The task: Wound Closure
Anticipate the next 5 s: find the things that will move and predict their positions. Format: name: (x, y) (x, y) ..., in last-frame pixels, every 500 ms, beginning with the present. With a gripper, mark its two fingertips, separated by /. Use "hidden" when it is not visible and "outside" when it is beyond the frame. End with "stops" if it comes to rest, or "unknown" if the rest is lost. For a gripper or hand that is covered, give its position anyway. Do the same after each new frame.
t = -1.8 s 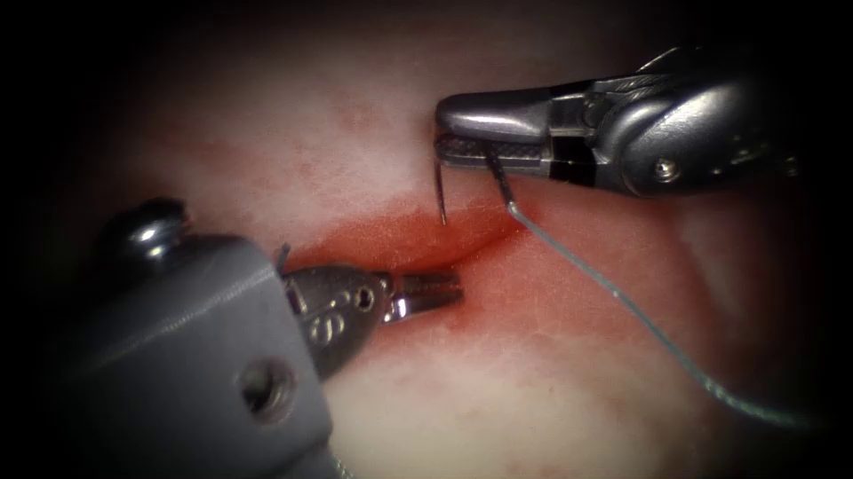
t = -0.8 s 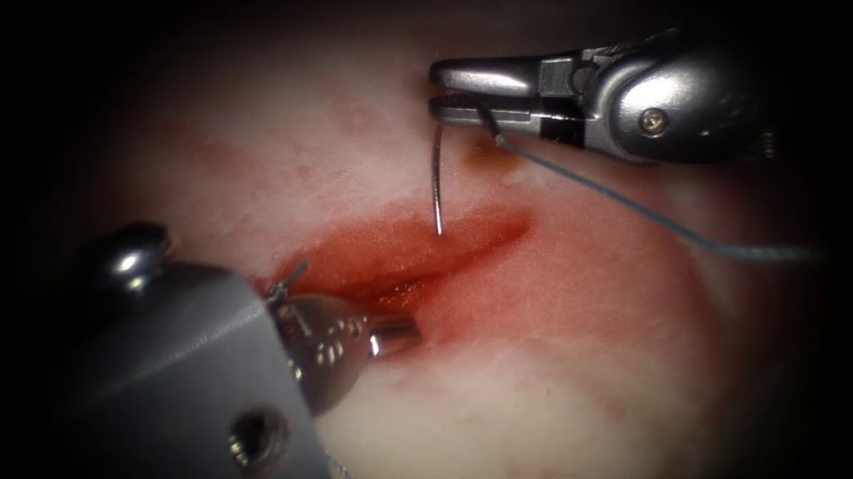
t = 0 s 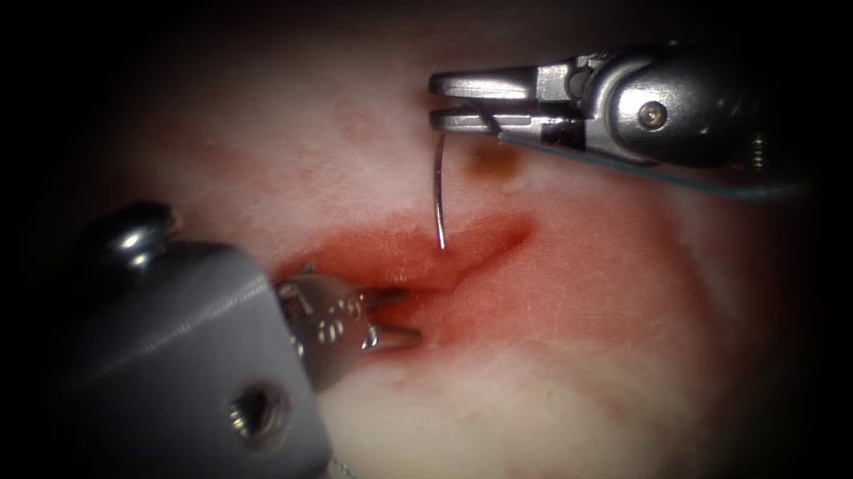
curved suture needle: (450, 164) (448, 178) (451, 200) (454, 224) (458, 248) (451, 271) (441, 295) (441, 292) (448, 267) (450, 271) (449, 277)
green braided suture thread: (649, 173) (641, 187) (628, 162) (614, 126) (600, 90) (571, 84) (538, 86) (497, 76) (465, 60) (421, 63) (346, 70)
left gripper: (405, 294)/(421, 339) (407, 293)/(423, 340) (407, 296)/(424, 342) (405, 301)/(424, 343) (404, 305)/(424, 344) (400, 310)/(419, 354) (395, 315)/(412, 366) (379, 321)/(414, 382) (375, 340)/(443, 377) (426, 364)/(480, 352) (474, 372)/(490, 357)
right gripper: (431, 84)/(432, 121) (424, 78)/(424, 114) (424, 91)/(424, 126) (426, 108)/(426, 142) (428, 124)/(428, 158) (421, 153)/(422, 184) (413, 184)/(414, 212) (417, 178)/(410, 235) (434, 140)/(413, 241) (436, 135)/(413, 238) (436, 126)/(413, 229)

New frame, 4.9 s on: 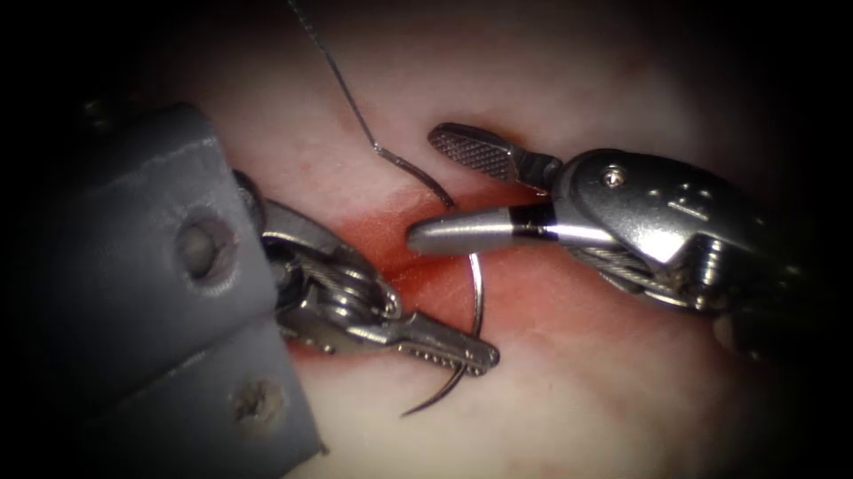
curved suture needle: (453, 279) (435, 284) (427, 342) (419, 340) (394, 335) (361, 308) (289, 210) (267, 150) (263, 102) (272, 81) (283, 92)
green braided suture thread: (333, 69) (401, 80) (484, 102) (513, 78) (507, 101) (489, 133) (449, 196) (465, 234) (491, 237) (520, 245) (541, 254)
left gripper: (480, 369)/(496, 355) (448, 400)/(464, 378) (405, 474)/(425, 453) (403, 477)/(418, 474) (370, 477)/(383, 464) (326, 458)/(340, 439) (252, 357)/(269, 331) (238, 282)/(254, 253) (217, 215)/(228, 185) (197, 167)/(207, 139) (177, 146)/(188, 122)
right gripper: (431, 134)/(408, 237) (457, 100)/(432, 200) (468, 100)/(443, 187) (458, 107)/(441, 167) (402, 152)/(400, 169) (340, 220)/(341, 239) (362, 345)/(366, 364) (419, 442)/(425, 460) (506, 465)/(514, 472) (558, 477)/(566, 477) outside

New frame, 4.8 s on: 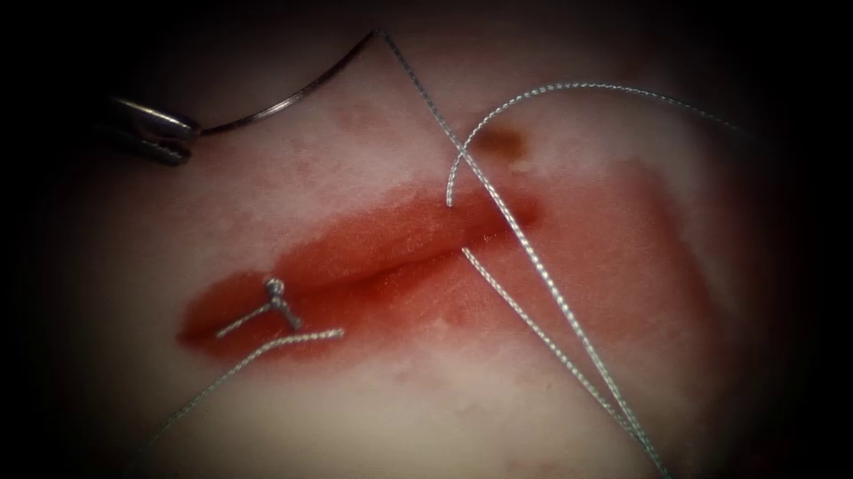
curved suture needle: (289, 93) (273, 90) (239, 88) (196, 121) (156, 120) (166, 143) (167, 150) (170, 153) (168, 152) (166, 148) (163, 142)
green braided suture thread: (540, 253) (544, 255) (534, 257) (505, 273) (473, 273) (473, 273) (473, 273) (472, 272) (469, 268) (469, 267) (487, 274)
left gripper: (187, 157)/(199, 130) (163, 130)/(173, 109) (133, 118)/(144, 100) (106, 140)/(117, 124) (85, 129)/(95, 113) (92, 152)/(103, 137) (96, 160)/(106, 144) (100, 163)/(110, 147) (98, 162)/(109, 146) (96, 157)/(107, 141) (94, 150)/(105, 135)
right gripper: outside outside (614, 418)/(619, 440) (575, 262)/(567, 312) (538, 209)/(512, 283) (474, 264)/(459, 303) (482, 247)/(450, 323) (485, 294)/(475, 312) (598, 409)/(590, 416) (665, 477)/(660, 477) outside

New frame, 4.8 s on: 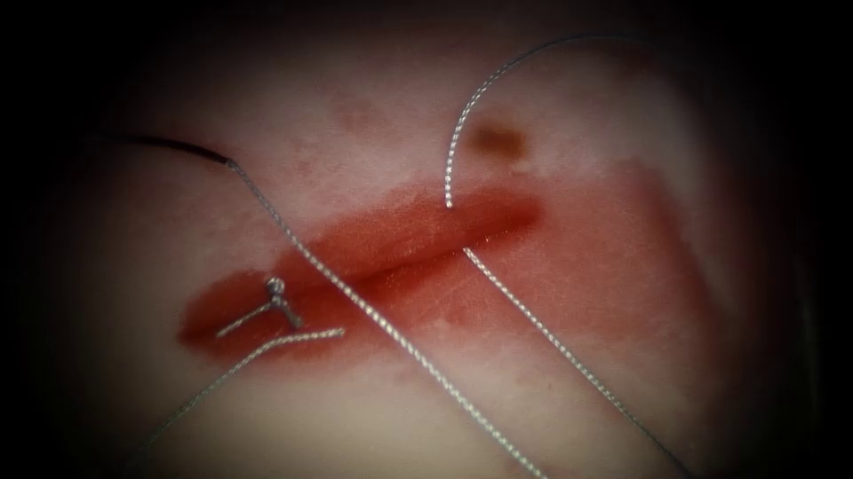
green braided suture thread: (473, 269) (507, 282) (507, 282) (500, 282) (498, 282) (504, 284) (490, 302) (488, 298) (495, 279) (473, 275) (461, 273)
right gripper: outside outside (629, 228)/(570, 317) (534, 249)/(491, 313) (474, 256)/(430, 324) (461, 264)/(435, 305) (526, 396)/(518, 402) outside outside outside (529, 241)/(500, 272)

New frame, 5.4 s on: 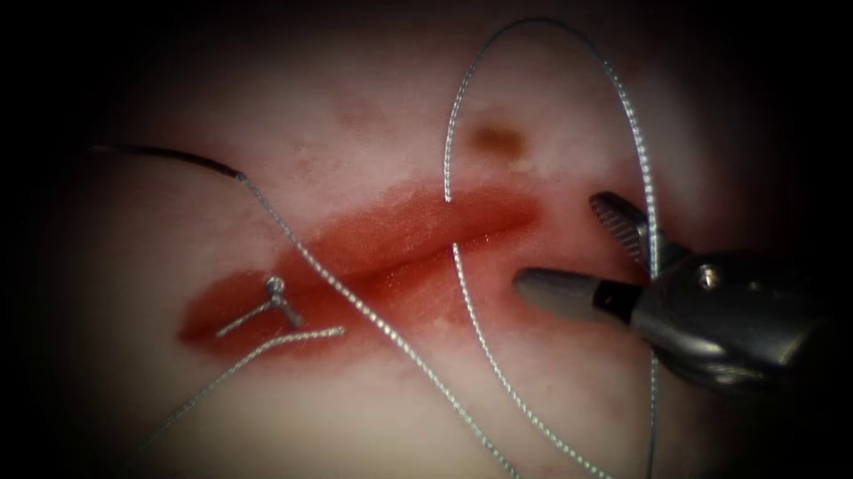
green braided suture thread: (480, 273) (479, 267) (440, 273) (440, 273) (440, 273) (440, 273) (440, 273) (448, 276) (461, 281) (462, 285) (450, 283)
right gripper: (594, 198)/(514, 281) (704, 169)/(626, 254) (800, 113)/(728, 188) outside (491, 83)/(427, 215) (473, 216)/(408, 308) (488, 240)/(418, 321) (492, 281)/(442, 336) (506, 345)/(492, 367) (589, 434)/(584, 447) outside

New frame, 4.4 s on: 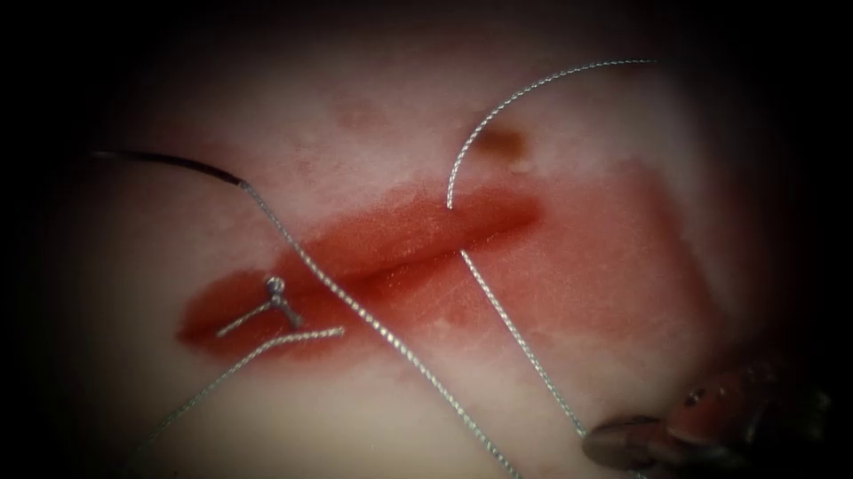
curved suture needle: (169, 161) (170, 162) (171, 164) (172, 164) (173, 165) (173, 165) (173, 166) (174, 167) (178, 171) (166, 168) (192, 157)
green braided suture thread: (464, 285) (451, 283) (440, 282) (440, 282) (441, 282) (445, 282) (449, 282) (451, 282) (446, 282) stops
left gripper: (100, 169)/(111, 154) (101, 170)/(111, 156) (101, 172)/(112, 157) (101, 172)/(112, 157) (102, 173)/(113, 158) (103, 173)/(113, 158) (103, 173)/(113, 158) (103, 174)/(114, 159) (105, 178)/(116, 163) (94, 170)/(104, 156) (140, 82)/(150, 69)
right gripper: (589, 434)/(584, 447) outside outside outside outside outside outside outside outside outside (682, 396)/(666, 474)

